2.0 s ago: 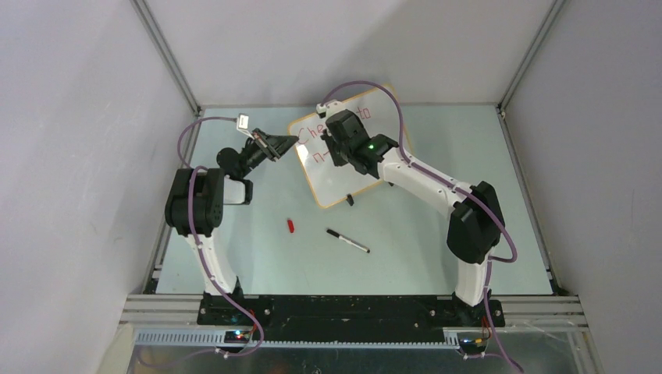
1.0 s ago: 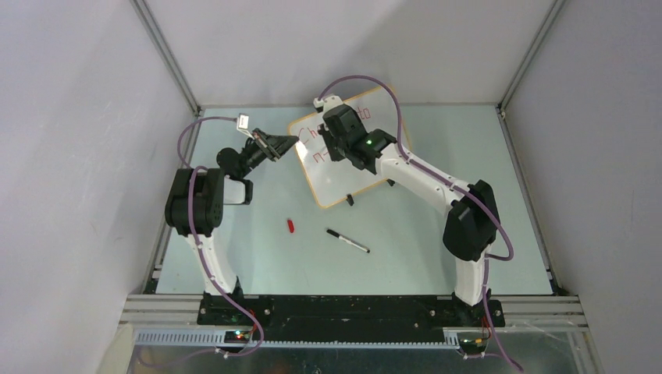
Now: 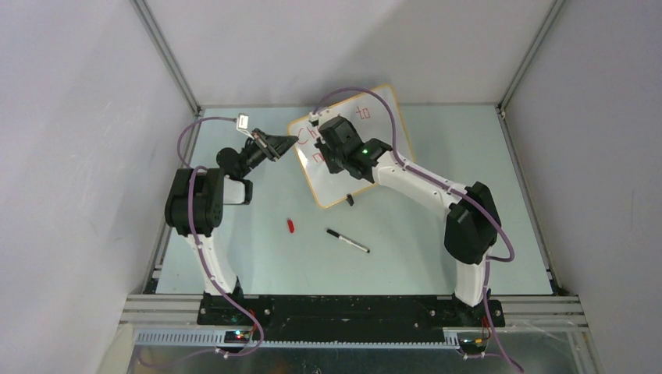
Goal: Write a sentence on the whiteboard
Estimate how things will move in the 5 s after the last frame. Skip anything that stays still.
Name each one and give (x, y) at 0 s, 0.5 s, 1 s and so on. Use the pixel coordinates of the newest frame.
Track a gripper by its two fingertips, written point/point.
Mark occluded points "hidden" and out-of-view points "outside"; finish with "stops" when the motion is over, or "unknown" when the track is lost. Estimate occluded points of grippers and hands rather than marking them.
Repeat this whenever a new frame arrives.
robot's right gripper: (331, 161)/(333, 160) (337, 158)/(339, 157) (340, 156)/(341, 155) (337, 153)/(339, 152) (329, 144)/(331, 143) (329, 147)/(331, 146) stops

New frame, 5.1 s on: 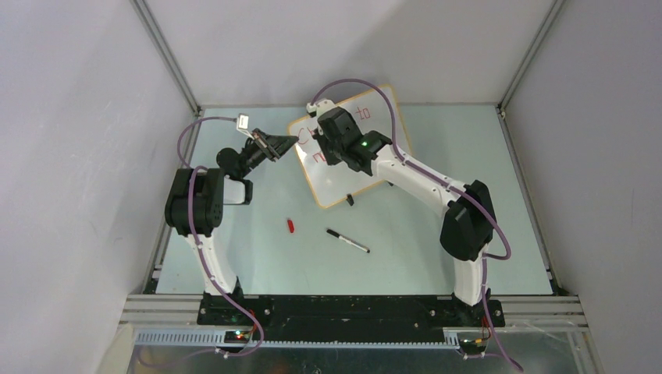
red marker: (320, 146) (327, 147) (335, 148) (341, 149) (342, 150) (340, 149) (338, 146) stops
robot's right gripper: (328, 152)/(330, 151) (328, 156)/(330, 155) (343, 151)/(345, 150) (350, 158)/(352, 156) (346, 154)/(348, 153) (343, 154)/(345, 153) (342, 153)/(344, 152) (343, 148)/(345, 147) stops

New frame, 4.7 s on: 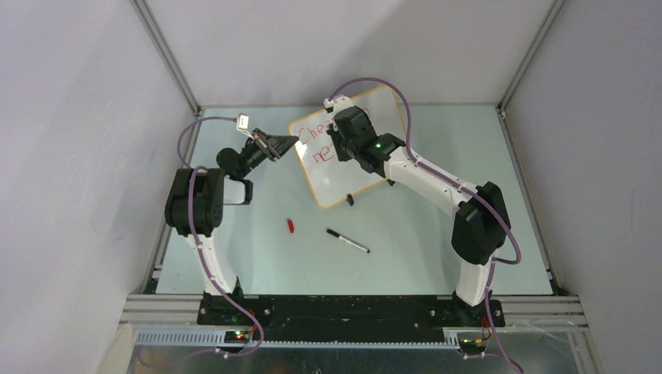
red marker: (334, 141) (336, 145) (337, 146) (338, 139) (338, 139) (341, 144) (339, 136) (340, 136) (348, 143) (356, 152) (365, 143)
robot's right gripper: (339, 147)/(341, 146) (342, 152)/(344, 151) (344, 153)/(346, 152) (344, 145)/(346, 144) (344, 145)/(346, 144) (349, 154)/(351, 153) (345, 143)/(347, 142) (344, 141)/(346, 140) (357, 152)/(359, 151) (359, 157)/(361, 156) (366, 148)/(368, 148)

